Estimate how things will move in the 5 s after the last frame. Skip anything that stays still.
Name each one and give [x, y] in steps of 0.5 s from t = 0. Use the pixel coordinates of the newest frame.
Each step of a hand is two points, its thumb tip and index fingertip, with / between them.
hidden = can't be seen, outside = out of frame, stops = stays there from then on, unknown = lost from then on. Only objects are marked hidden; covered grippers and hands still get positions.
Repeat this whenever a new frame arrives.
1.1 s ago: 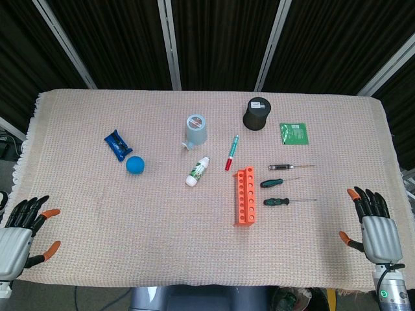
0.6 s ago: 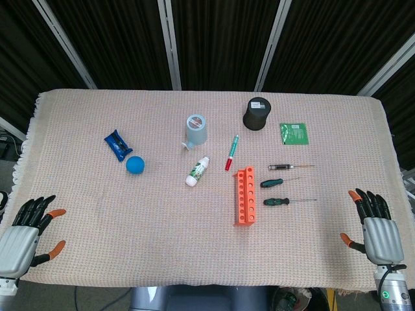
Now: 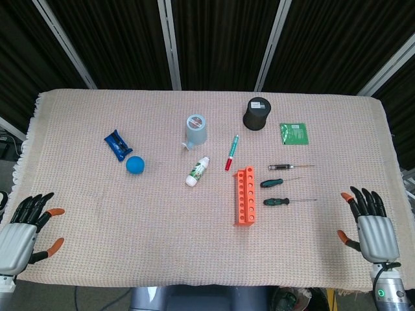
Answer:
left robot hand: [63, 239]/[64, 211] [68, 234]/[69, 207] [71, 231]/[73, 205] [72, 230]/[74, 205] [71, 230]/[73, 205] [70, 230]/[72, 205] stops
right robot hand: [338, 231]/[342, 194] [314, 215]/[309, 189] [291, 206]/[283, 188] [279, 203]/[273, 189] [276, 204]/[271, 191] [275, 205]/[271, 192] [276, 206]/[273, 194] [275, 208]/[271, 196] [275, 208]/[271, 198] [276, 206]/[273, 196] [278, 200]/[276, 190]

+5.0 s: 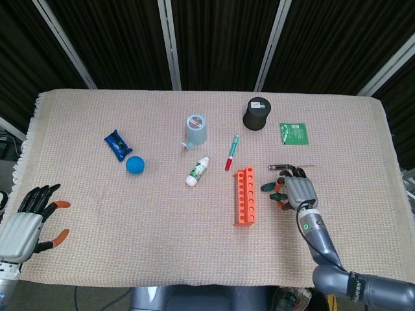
long green-handled screwdriver: [285, 198] [277, 182] [269, 170] [258, 162] [256, 163] [254, 169] [251, 173] [249, 176] [250, 178] stops
left robot hand: [68, 230]/[69, 205] [74, 232]/[77, 207] [75, 233]/[78, 208] [74, 234]/[78, 209] [74, 234]/[76, 208] [73, 234]/[76, 208] [73, 234]/[76, 209] [72, 235]/[75, 209] [72, 235]/[75, 209] [70, 234]/[73, 207] [63, 232]/[63, 204]
right robot hand: [278, 201]/[276, 191] [275, 184]/[277, 171] [271, 171]/[273, 157] [260, 163]/[262, 149] [258, 164]/[260, 151] [254, 170]/[256, 158] [250, 175]/[252, 163] [247, 179]/[249, 167] [248, 184]/[249, 166] [255, 184]/[256, 155] [289, 178]/[288, 150]

